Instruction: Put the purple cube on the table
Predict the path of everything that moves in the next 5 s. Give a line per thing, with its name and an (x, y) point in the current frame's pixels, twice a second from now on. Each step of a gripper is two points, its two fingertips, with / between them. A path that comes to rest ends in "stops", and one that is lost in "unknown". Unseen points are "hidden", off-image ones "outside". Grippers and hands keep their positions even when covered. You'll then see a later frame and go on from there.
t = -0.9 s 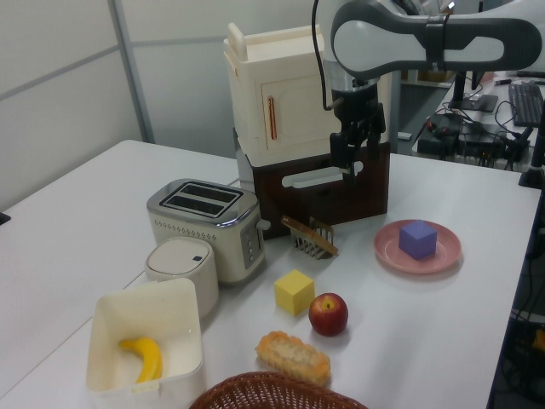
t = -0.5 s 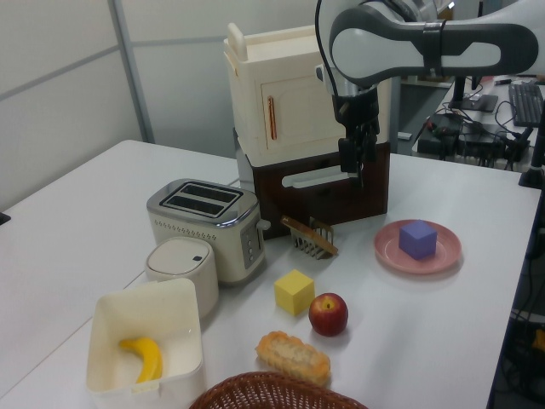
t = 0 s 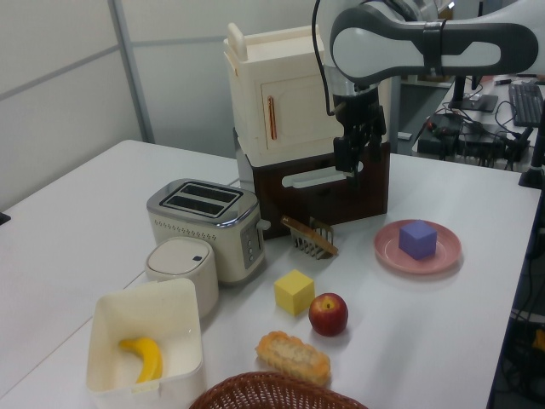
gripper: (375, 162)/(354, 185) (387, 150)/(360, 170) (406, 144)/(371, 158) (422, 155)/(387, 165) (433, 175)/(407, 192) (429, 197)/(402, 210) (429, 210)/(401, 223) (431, 217)/(402, 229) (429, 222)/(402, 235) (428, 226)/(402, 238) (423, 230)/(406, 238)

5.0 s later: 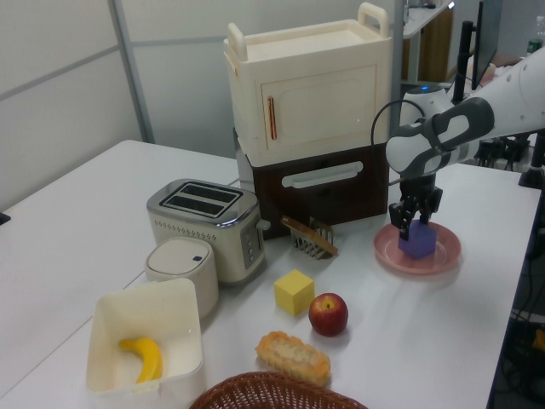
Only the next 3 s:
purple cube: (417, 239) (398, 235) (356, 253) (353, 267) (346, 275) stops
gripper: (423, 230)/(406, 238) (403, 223)/(386, 231) (360, 244)/(340, 252) (364, 250)/(340, 262) (367, 236)/(337, 254) (374, 188)/(348, 210) (345, 190)/(317, 210)

